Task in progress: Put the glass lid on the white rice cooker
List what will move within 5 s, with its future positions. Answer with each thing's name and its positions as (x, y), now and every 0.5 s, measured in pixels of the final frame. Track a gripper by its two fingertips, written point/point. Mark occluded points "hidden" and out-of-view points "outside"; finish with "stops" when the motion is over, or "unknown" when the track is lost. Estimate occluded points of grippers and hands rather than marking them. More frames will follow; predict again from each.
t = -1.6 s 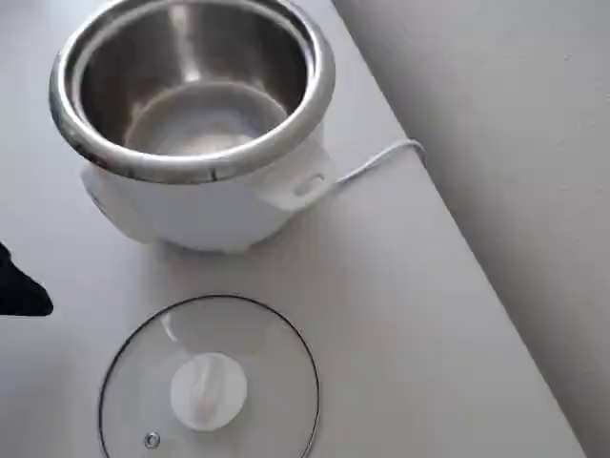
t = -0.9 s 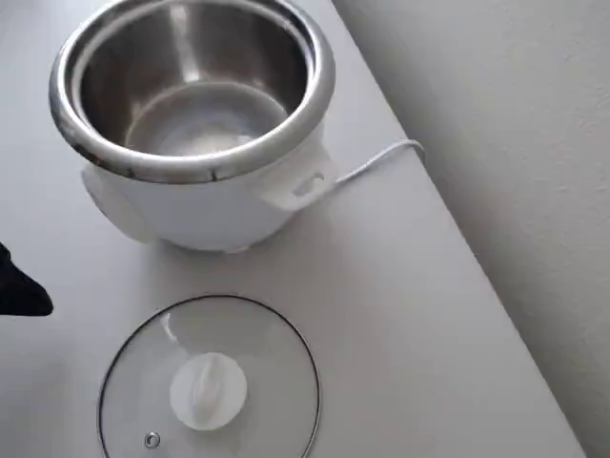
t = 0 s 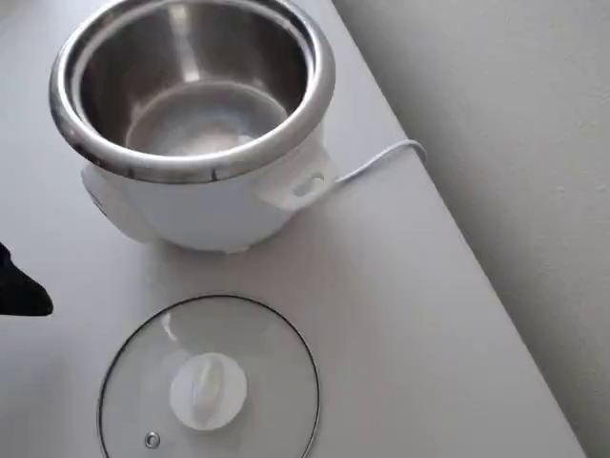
glass lid with white knob: (209, 399) (209, 399) (209, 399) (209, 399) (208, 399) (207, 402) (205, 404) (177, 421) (143, 361) (119, 245) (94, 129)
black robot gripper: (51, 306)/(49, 311) (75, 308)/(74, 313) (108, 321)/(107, 326) (156, 346)/(152, 354) (198, 364)/(188, 378) (204, 377)/(196, 387) (211, 391)/(205, 397) (178, 405)/(173, 409) (144, 331)/(132, 341) (126, 200)/(104, 218) (108, 69)/(76, 95)

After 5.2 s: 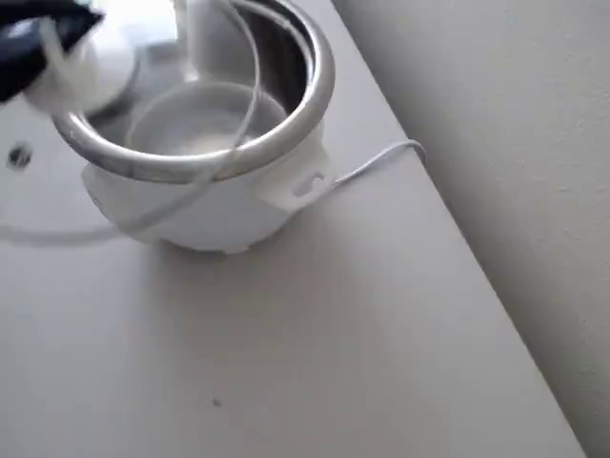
glass lid with white knob: (84, 82) (125, 74) (165, 66) (188, 65) (185, 74) (181, 79) (175, 81) (170, 84) stops
white rice cooker: (195, 118) (195, 118) (195, 118) (194, 119) (191, 122) (186, 125) (180, 128) (174, 132) stops
black robot gripper: (101, 16)/(65, 46) (143, 10)/(112, 34) (185, 4)/(159, 22) (210, 4)/(185, 21) (211, 13)/(182, 35) outside outside outside (42, 305)/(40, 310) (43, 309)/(41, 314) (44, 315)/(42, 320)

